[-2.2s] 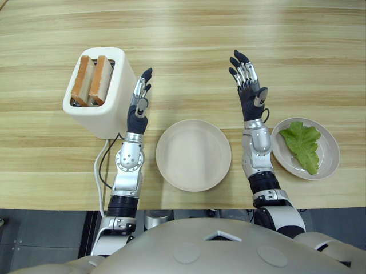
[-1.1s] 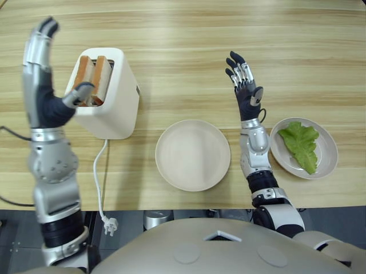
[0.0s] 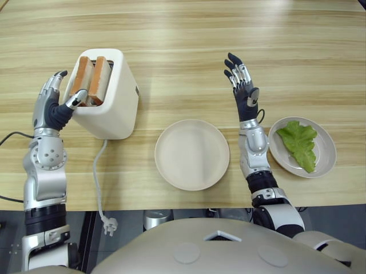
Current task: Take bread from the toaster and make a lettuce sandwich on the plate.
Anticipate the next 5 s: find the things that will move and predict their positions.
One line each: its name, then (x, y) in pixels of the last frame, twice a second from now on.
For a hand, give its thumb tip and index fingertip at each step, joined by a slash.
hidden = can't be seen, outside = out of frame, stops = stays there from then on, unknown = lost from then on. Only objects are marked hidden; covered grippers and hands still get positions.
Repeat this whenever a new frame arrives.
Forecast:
bread slice: (84, 82) (83, 82) (82, 82) (82, 81) (82, 79) (81, 68) (94, 52) (183, 115) (191, 151) (192, 153) (190, 154)
left robot hand: (86, 92)/(66, 72) (87, 94)/(68, 77) (87, 97)/(69, 82) (87, 98)/(71, 85) (82, 92)/(72, 78) (75, 70)/(65, 56) (69, 41)/(69, 26) (168, 103)/(172, 89) (184, 139)/(185, 128) (184, 140)/(183, 125) (177, 135)/(175, 119)
right robot hand: (256, 89)/(229, 54) (256, 89)/(229, 54) (255, 89)/(228, 54) (255, 90)/(228, 54) (254, 90)/(228, 55) (251, 90)/(226, 55) (267, 87)/(251, 44) (315, 85)/(308, 32) (338, 91)/(333, 46) (313, 102)/(314, 60) (303, 124)/(311, 89)

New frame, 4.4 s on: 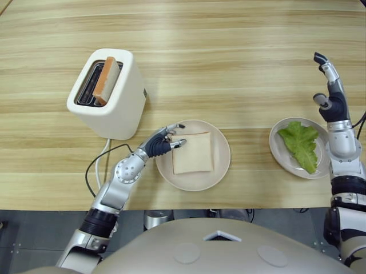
green lettuce leaf: (301, 144) (299, 142) (297, 140) (295, 139) (295, 138) (295, 134) (287, 120) (232, 105) (187, 134) (187, 150) (186, 148)
left robot hand: (186, 141)/(185, 126) (179, 136)/(177, 120) (171, 132)/(169, 114) (173, 132)/(170, 116) (175, 133)/(171, 116) (175, 133)/(172, 116) (173, 130)/(170, 114) (163, 119)/(161, 100) (146, 109)/(144, 82) (141, 108)/(139, 78) (143, 109)/(141, 76)
right robot hand: (315, 98)/(315, 54) (305, 120)/(312, 84) (295, 142)/(308, 113) (281, 152)/(291, 124) (282, 150)/(290, 130) (291, 146)/(291, 133) (290, 129)/(289, 118) (238, 114)/(235, 101) (196, 143)/(187, 135) (198, 168)/(182, 151) (201, 174)/(176, 142)

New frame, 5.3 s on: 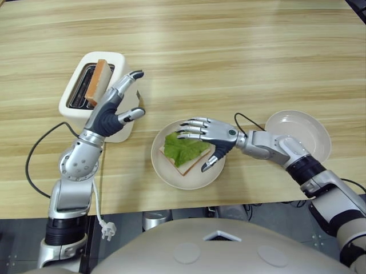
bread slice: (102, 82) (102, 82) (101, 82) (103, 84) (133, 94) (163, 104) (183, 117) (188, 135) (187, 139) (184, 141) (182, 144)
left robot hand: (144, 112)/(143, 73) (107, 97)/(92, 47) (97, 92)/(73, 69) (103, 95)/(91, 82) (128, 99)/(117, 87) (152, 103)/(143, 93) (169, 112)/(162, 103) (174, 128)/(168, 121) (173, 132)/(168, 125) (171, 133)/(165, 126) (171, 135)/(163, 129)
right robot hand: (202, 170)/(177, 137) (203, 158)/(182, 123) (207, 148)/(190, 110) (210, 151)/(194, 112) (217, 153)/(202, 107) (225, 155)/(210, 101) (227, 162)/(209, 106) (220, 179)/(196, 130) (216, 182)/(192, 136) (208, 190)/(183, 151) (204, 193)/(179, 158)

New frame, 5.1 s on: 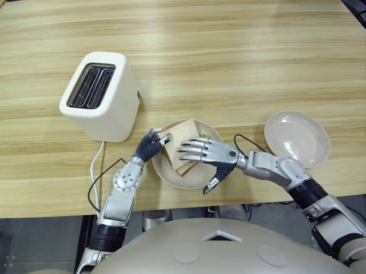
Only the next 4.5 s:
bread slice: (185, 151) (183, 154) (185, 154) (186, 154) (188, 154) (189, 141) (189, 114) (187, 95) (188, 94) (189, 93)
bread slice: (182, 144) (179, 151) (183, 148) (186, 148) (188, 148) (189, 136) (187, 108) (185, 88) (187, 87) (189, 86)
green lettuce leaf: (185, 148) (182, 151) (184, 150) (187, 151) (188, 151) (189, 139) (188, 111) (186, 92) (187, 91) (188, 90)
round beige plate: (189, 155) (187, 156) (188, 155) (190, 156) (191, 156) (194, 141) (192, 111) (189, 91) (191, 90) (192, 88)
left robot hand: (170, 136)/(163, 130) (147, 111)/(141, 94) (152, 111)/(151, 103) (158, 145)/(161, 137) (160, 182)/(163, 173) (167, 178)/(170, 171) (170, 145)/(171, 138) (163, 118)/(165, 107) (155, 111)/(158, 89) (149, 105)/(153, 74)
right robot hand: (204, 193)/(179, 159) (204, 200)/(178, 167) (205, 173)/(196, 159) (218, 164)/(213, 156) (231, 183)/(226, 177) (227, 182)/(221, 177) (215, 149)/(211, 144) (224, 120)/(216, 109) (258, 105)/(240, 76) (285, 92)/(259, 49)

